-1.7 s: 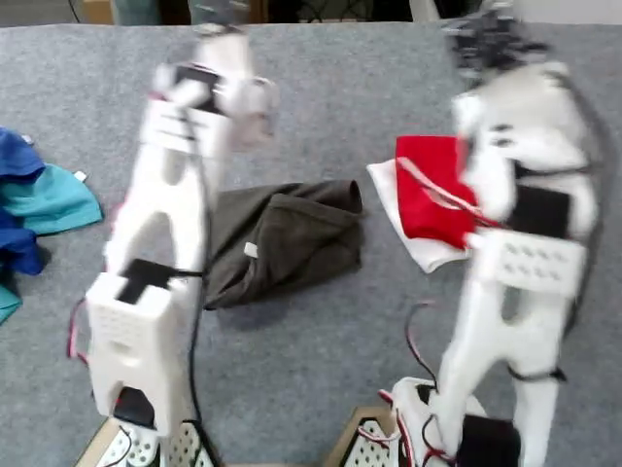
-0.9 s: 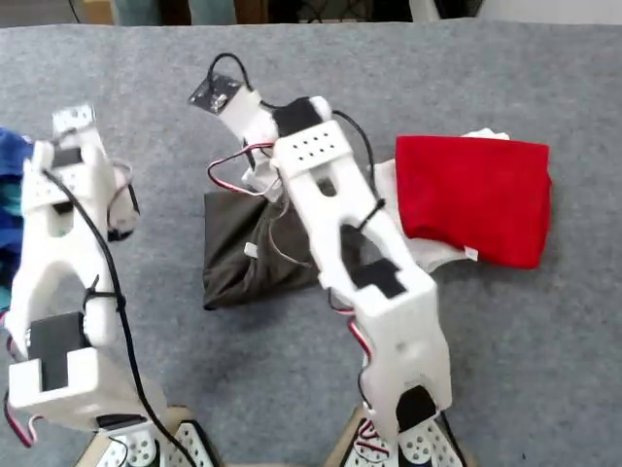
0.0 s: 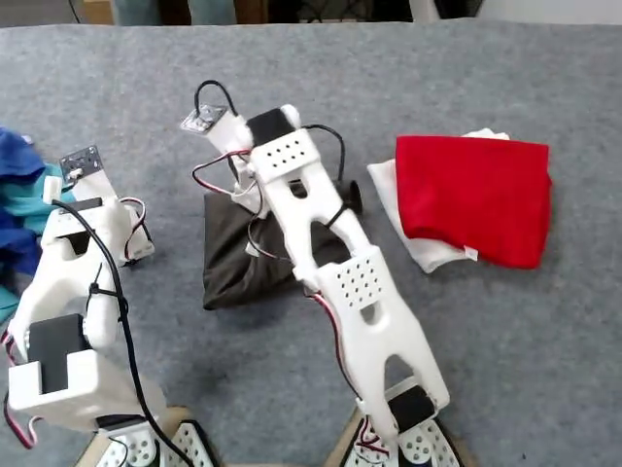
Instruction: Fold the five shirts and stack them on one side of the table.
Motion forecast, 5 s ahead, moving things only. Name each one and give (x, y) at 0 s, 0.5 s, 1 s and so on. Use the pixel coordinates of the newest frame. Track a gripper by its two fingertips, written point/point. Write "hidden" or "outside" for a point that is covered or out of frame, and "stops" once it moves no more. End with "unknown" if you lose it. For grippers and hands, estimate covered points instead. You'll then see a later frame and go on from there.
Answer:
dark olive shirt: (279, 241) (282, 243) (284, 244) (289, 249) stops
left gripper: (131, 263)/(137, 259) (131, 263)/(137, 259) (131, 263)/(137, 259) (131, 263)/(137, 259) (131, 263)/(137, 259) (131, 263)/(137, 259) (167, 228)/(174, 226) (199, 205)/(207, 204) (214, 204)/(221, 204) (206, 190)/(213, 190) (210, 205)/(217, 205)
right gripper: (272, 218)/(280, 213) (311, 235)/(319, 230) (350, 252)/(359, 248) (359, 233)/(379, 226) (335, 243)/(347, 238) (355, 301)/(365, 296) (366, 293)/(375, 289) (367, 292)/(376, 288) (372, 302)/(382, 298) (367, 229)/(378, 225) (367, 233)/(378, 230)

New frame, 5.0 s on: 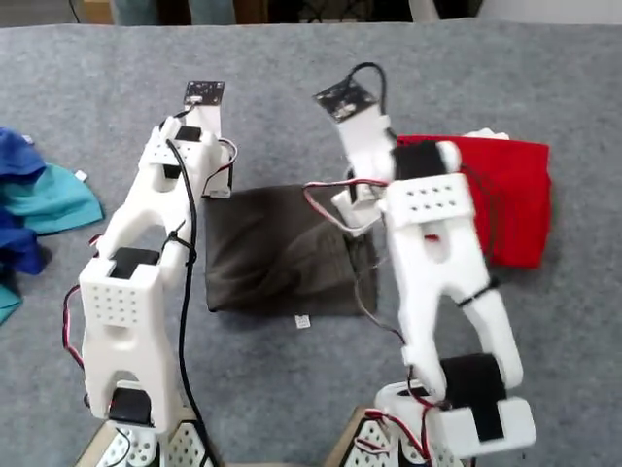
left gripper: (210, 205)/(217, 205) (210, 205)/(217, 205) (211, 204)/(218, 204) (211, 204)/(218, 204) (211, 204)/(218, 204) (211, 204)/(218, 204) (211, 204)/(218, 204) (211, 204)/(218, 204) (211, 204)/(218, 204) (200, 200)/(211, 199) (182, 198)/(212, 191)
right gripper: (367, 233)/(378, 230) (366, 259)/(376, 255) (366, 282)/(376, 278) (373, 294)/(383, 291) (381, 307)/(390, 304) (382, 297)/(396, 295) (349, 278)/(377, 281) (335, 270)/(365, 276) (332, 268)/(353, 272) (335, 267)/(344, 269) (336, 267)/(345, 269)

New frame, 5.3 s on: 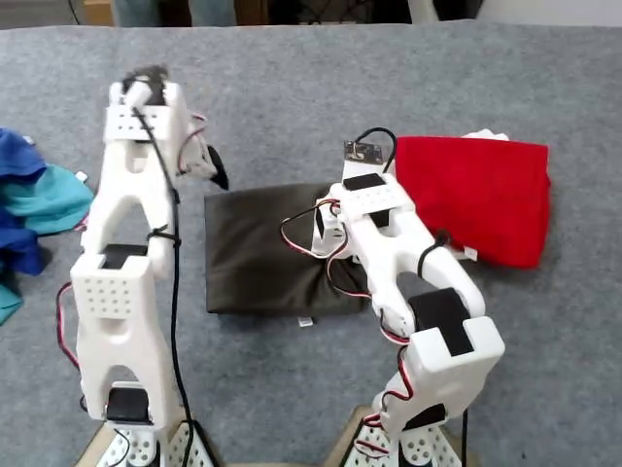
dark olive shirt: (291, 251) (291, 251) (291, 249) (296, 224) (333, 172) (448, 153) (479, 184) (481, 192) stops
left gripper: (177, 204)/(227, 190) (196, 233)/(241, 216) (212, 220)/(234, 212) (225, 185)/(234, 182) (256, 137)/(265, 134) (368, 129)/(376, 125) (396, 147)/(418, 121) (285, 147)/(307, 122) (146, 141)/(163, 125) (34, 136)/(49, 126) outside
right gripper: (336, 267)/(345, 269) (336, 267)/(345, 269) (336, 263)/(344, 265) (343, 240)/(352, 242) (386, 202)/(394, 203) (494, 184)/(502, 188) (536, 197)/(544, 201) (536, 200)/(549, 207) (530, 200)/(550, 209) (522, 195)/(548, 206) (510, 170)/(535, 180)

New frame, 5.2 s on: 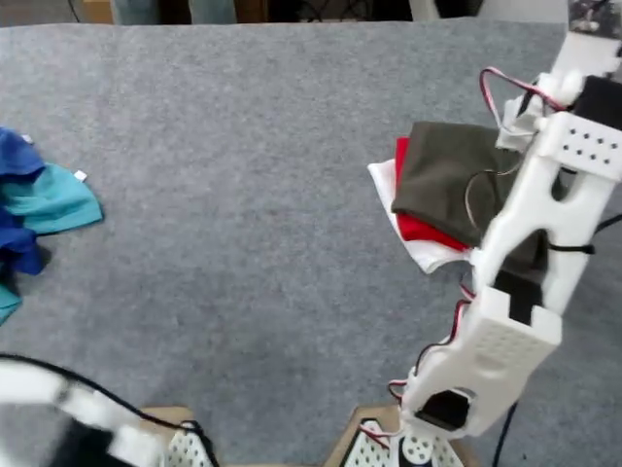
royal blue shirt: (16, 201) (16, 201) (16, 201) (16, 201) (16, 201) (16, 201) (16, 201) (16, 202) (19, 204) (75, 219) (135, 264)
turquoise shirt: (39, 222) (39, 222) (39, 221) (39, 220) (39, 220) (39, 220) (39, 221) (39, 221) (41, 220) (59, 235) (79, 253)
left gripper: outside (0, 316)/(10, 304) (0, 324)/(14, 310) (0, 338)/(20, 320) (0, 331)/(34, 305) outside outside outside (0, 233)/(0, 228) (138, 232)/(145, 227) (213, 284)/(231, 265)
right gripper: (505, 161)/(531, 169) (472, 157)/(497, 162) (413, 161)/(437, 162) (338, 170)/(359, 165) (291, 195)/(312, 186) (280, 203)/(301, 194) (276, 206)/(297, 196) (275, 209)/(295, 199) (284, 210)/(304, 200) (315, 181)/(337, 174) (306, 183)/(327, 175)

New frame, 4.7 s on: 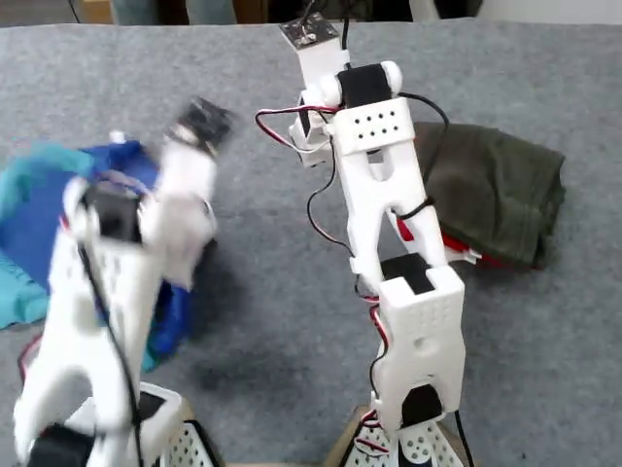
royal blue shirt: (101, 243) (157, 277) (157, 277) (160, 275) (264, 261) (274, 272) (268, 273) (266, 273) (261, 280) (251, 276) (239, 263)
turquoise shirt: (70, 248) (86, 257) (86, 257) (86, 257) (103, 259) (105, 261) (84, 257) (59, 254) (49, 256) stops
left gripper: (200, 261)/(209, 255) (222, 300)/(246, 271) (24, 306)/(55, 275) (0, 326)/(16, 300) (24, 317)/(60, 290) (95, 282)/(143, 253) (70, 278)/(90, 265) outside outside outside outside
right gripper: (325, 173)/(346, 166) (294, 189)/(315, 180) (192, 274)/(214, 256) (212, 261)/(220, 254) (330, 236)/(339, 232) (335, 267)/(344, 262) (332, 268)/(341, 263) (315, 262)/(324, 257) (260, 245)/(268, 239) (212, 238)/(221, 231) (184, 239)/(192, 231)

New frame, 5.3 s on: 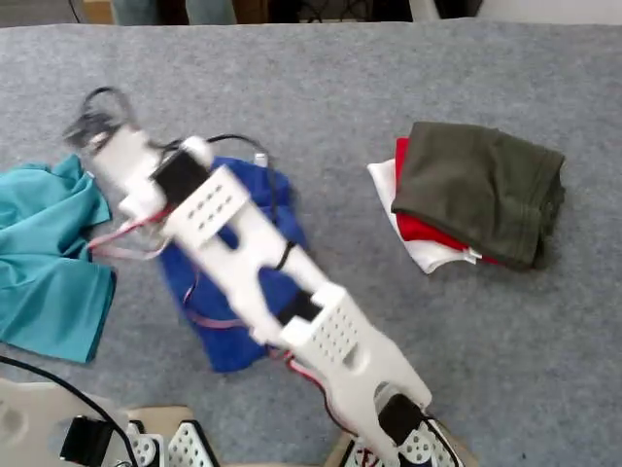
royal blue shirt: (231, 255) (169, 290) (173, 290) (203, 262) (233, 233) (233, 233) (209, 241) (121, 263) (131, 297) (142, 314) (141, 341)
turquoise shirt: (49, 258) (49, 258) (49, 258) (49, 258) (49, 258) (49, 258) (49, 256) (33, 248) (34, 256) stops
left gripper: outside outside outside outside (89, 238)/(130, 218) (128, 239)/(160, 221) (81, 261)/(89, 255) outside outside outside outside
right gripper: (167, 239)/(175, 232) (146, 269)/(163, 250) (193, 266)/(201, 259) (232, 228)/(241, 222) (271, 191)/(280, 186) (271, 191)/(280, 186) (270, 189)/(279, 184) (266, 175)/(275, 170) (306, 257)/(315, 252) (319, 299)/(328, 293) (324, 312)/(331, 307)

